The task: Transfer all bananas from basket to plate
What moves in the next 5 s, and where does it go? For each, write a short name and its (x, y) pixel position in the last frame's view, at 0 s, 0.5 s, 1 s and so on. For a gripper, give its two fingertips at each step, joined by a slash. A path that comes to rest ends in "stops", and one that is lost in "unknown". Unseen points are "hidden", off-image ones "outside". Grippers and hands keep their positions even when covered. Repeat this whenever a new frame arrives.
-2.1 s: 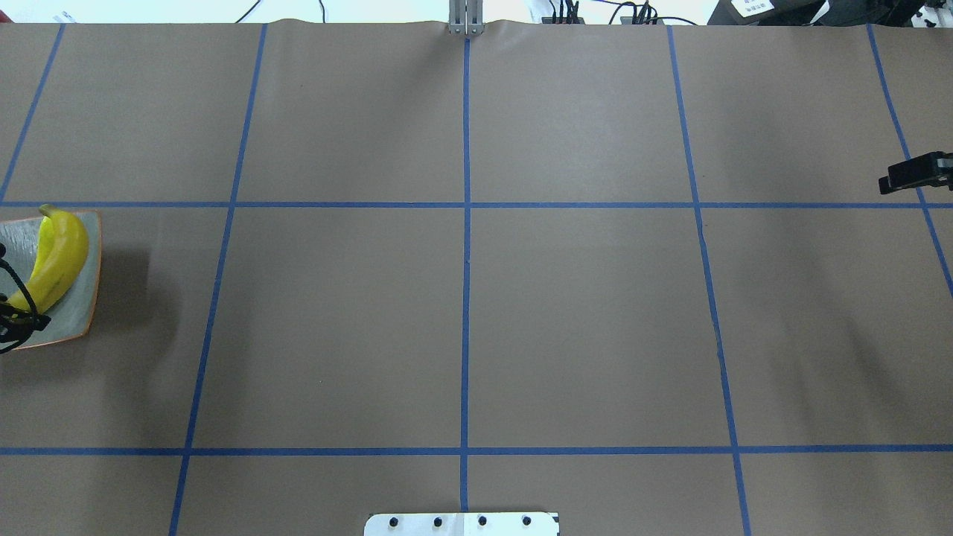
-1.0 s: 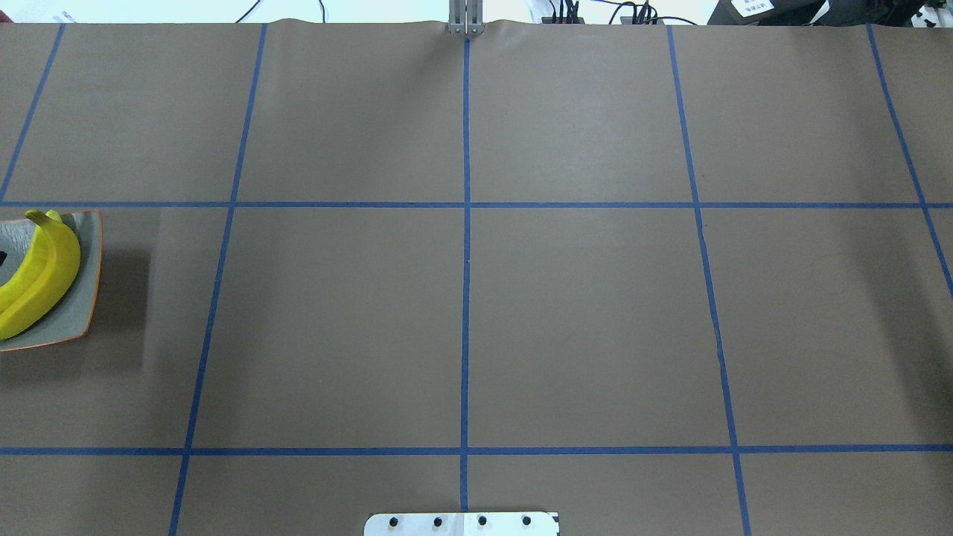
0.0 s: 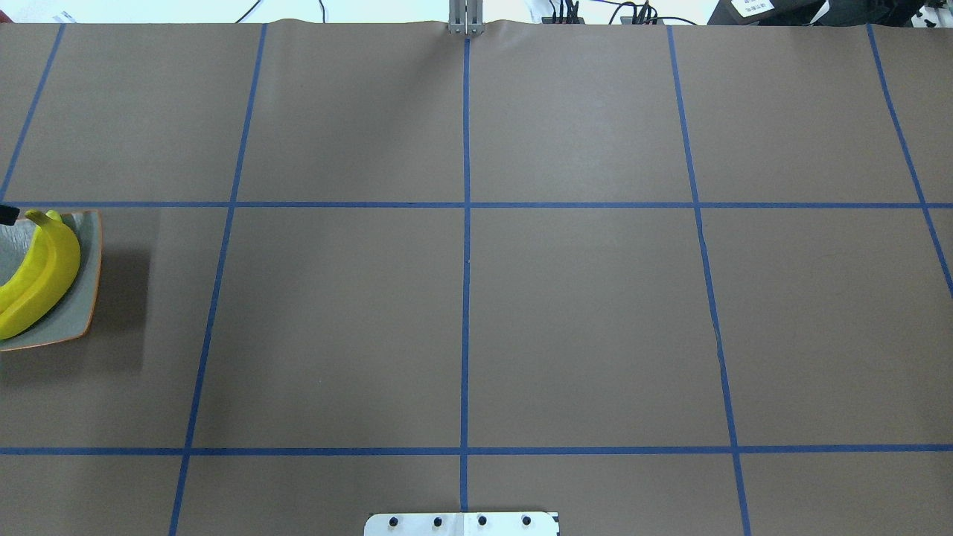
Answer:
yellow banana: hidden hidden hidden hidden hidden hidden hidden hidden (934, 82) (793, 77) (662, 96)
robot's left gripper: outside/(17, 217) outside/(17, 216) outside/(18, 215) outside/(18, 215) outside/(18, 215) outside/(18, 216) outside/(31, 200) (91, 155)/(124, 167) (221, 159)/(256, 163) (306, 176)/(348, 176) (370, 199)/(418, 200)
robot's right gripper: outside outside outside outside outside outside outside outside outside (829, 45)/(848, 69) (642, 77)/(662, 102)

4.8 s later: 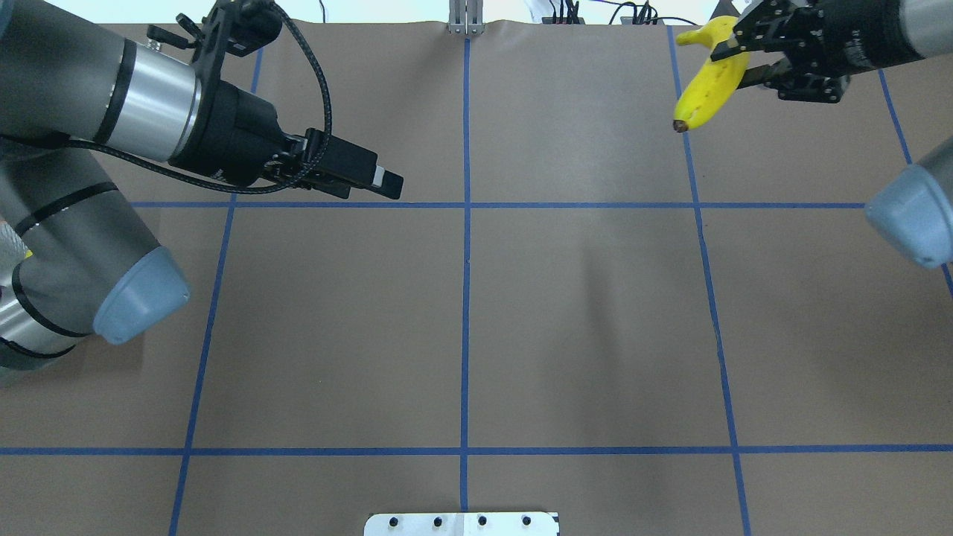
yellow banana: (712, 74) (594, 126) (484, 173) (450, 179) (429, 191) (420, 191) (420, 188) (381, 193) (342, 198) (231, 208) (121, 231)
robot's left gripper: (351, 189)/(398, 190) (376, 205)/(425, 207) (381, 215)/(430, 217) (386, 221)/(434, 224) (391, 222)/(435, 224) (398, 223)/(433, 225) (408, 220)/(429, 222) (402, 219)/(422, 221) (339, 224)/(357, 225) (213, 230)/(228, 237) (92, 251)/(105, 267)
robot's right gripper: (714, 53)/(733, 78) (559, 117)/(579, 141) (482, 153)/(505, 176) (446, 156)/(469, 180) (431, 171)/(455, 194) (421, 170)/(446, 194) (421, 169)/(446, 193) (439, 140)/(492, 179) (590, 85)/(650, 126) (757, 116)/(823, 134) (928, 139)/outside

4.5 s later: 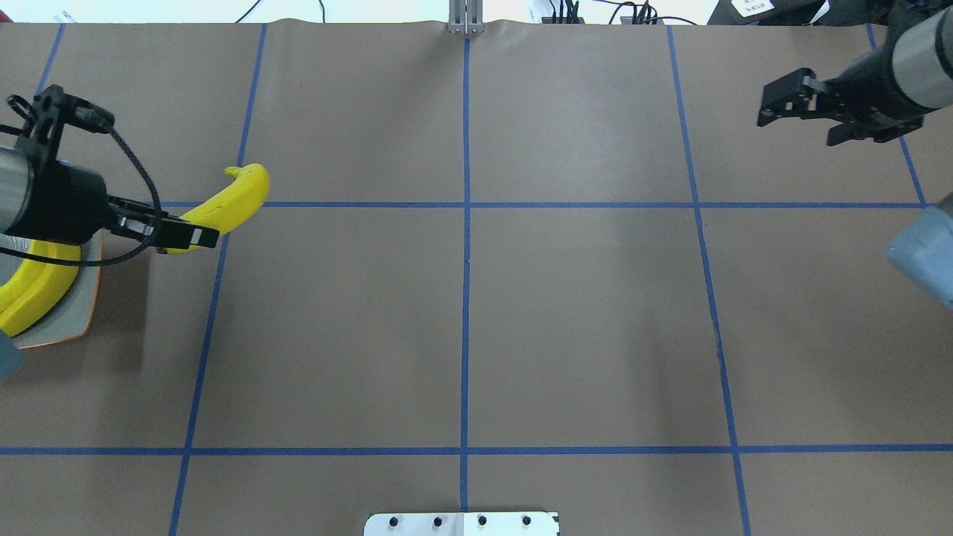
yellow banana: (226, 208) (117, 232) (65, 255) (56, 267) (55, 277) stops
robot's left gripper: (208, 231)/(224, 238) (88, 252)/(102, 268) (23, 274)/(34, 294) (15, 279)/(27, 304) (17, 253)/(42, 301) (53, 217)/(79, 257) stops
robot's right gripper: (762, 117)/(828, 134) (934, 140)/outside outside outside outside outside outside outside outside outside outside

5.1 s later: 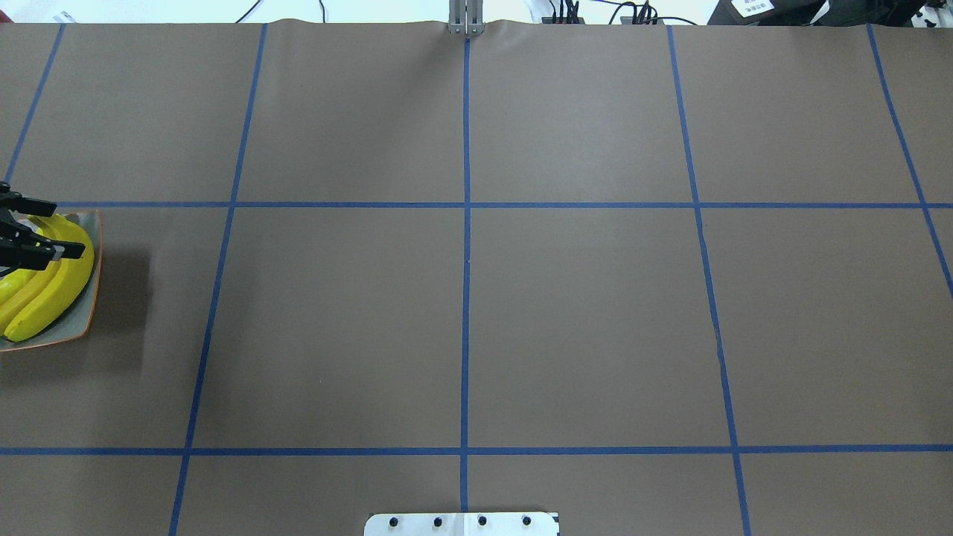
yellow banana: hidden hidden hidden hidden hidden hidden (841, 86) (673, 104) (569, 159) (517, 197) (488, 230)
robot's left gripper: (57, 211)/(83, 250) (58, 210)/(84, 249) (59, 210)/(85, 249) (72, 202)/(101, 235) (155, 166)/(187, 182) (264, 158)/(299, 159) (379, 192)/(419, 185) (425, 213)/(468, 206) (448, 244)/(491, 241) (460, 270)/(504, 270) (469, 275)/(505, 275)
robot's right gripper: outside outside outside outside outside outside (840, 50)/(862, 74) (664, 75)/(686, 100) (560, 133)/(585, 154) (497, 172)/(524, 191) (477, 195)/(505, 213)

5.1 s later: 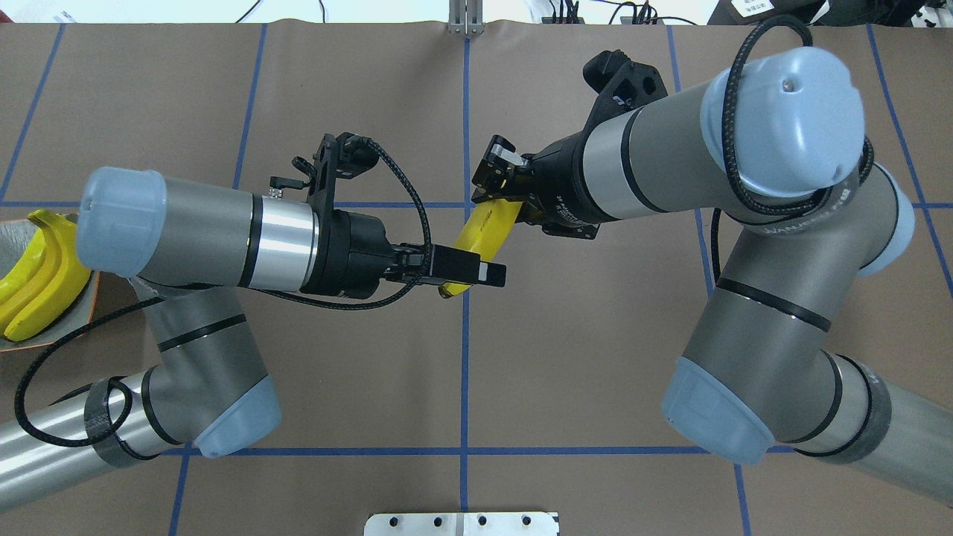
yellow banana: (484, 234) (480, 235) (439, 220) (293, 214) (151, 220) (101, 243) (51, 266) (41, 286) (46, 299) stops
robot's left gripper: (472, 275)/(505, 276) (479, 276)/(497, 276) (437, 270)/(453, 271) (282, 258)/(295, 264) (133, 255)/(146, 270) (26, 291)/(38, 312) outside outside/(10, 334) outside/(28, 322) outside outside
robot's right gripper: (477, 196)/(505, 214) (476, 197)/(507, 216) (519, 129)/(581, 172) (655, 135)/(715, 165) (778, 160)/(845, 171) (889, 177)/outside (946, 184)/outside (951, 183)/outside outside outside outside

